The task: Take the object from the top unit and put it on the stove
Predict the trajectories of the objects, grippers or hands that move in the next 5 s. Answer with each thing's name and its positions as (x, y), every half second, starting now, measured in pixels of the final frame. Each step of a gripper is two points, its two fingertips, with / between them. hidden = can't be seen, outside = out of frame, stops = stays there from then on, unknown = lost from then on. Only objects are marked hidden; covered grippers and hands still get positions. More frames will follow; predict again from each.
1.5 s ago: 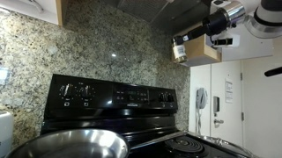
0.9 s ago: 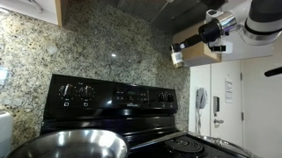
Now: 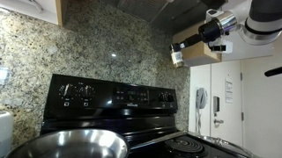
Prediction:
spice jar with white label: (177, 56) (177, 60) (176, 63) (174, 68) (172, 77) (176, 87) (178, 90) (179, 92) (180, 94) (179, 103) (177, 111)
gripper: (173, 50)/(174, 50) (173, 50)/(174, 50) (173, 52)/(175, 52) (171, 61)/(172, 63) (169, 69)/(169, 72) (172, 80)/(172, 83) (174, 86)/(175, 89) (172, 85)/(174, 89) (172, 86)/(174, 89) (174, 98)/(177, 102) (170, 103)/(174, 108)

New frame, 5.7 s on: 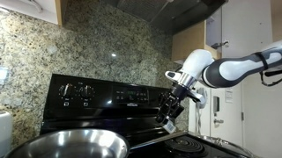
spice jar with white label: (167, 126) (158, 123) (151, 121) (151, 122) (145, 124) (141, 119) (141, 123) (140, 124) (142, 128) (143, 133) (144, 133)
gripper: (158, 117)/(163, 123) (149, 111)/(153, 118) (144, 108)/(147, 115) (144, 109)/(147, 116) (140, 111)/(143, 120) (138, 106)/(140, 114) (138, 111)/(139, 118) (137, 112)/(137, 119) (138, 119)/(139, 126) (140, 121)/(141, 127) (140, 122)/(143, 128)

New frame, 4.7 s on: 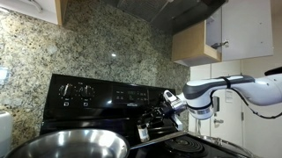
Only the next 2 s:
gripper: (139, 120)/(142, 127) (140, 122)/(143, 128) (140, 122)/(143, 129) (141, 121)/(145, 131) (146, 122)/(150, 136)

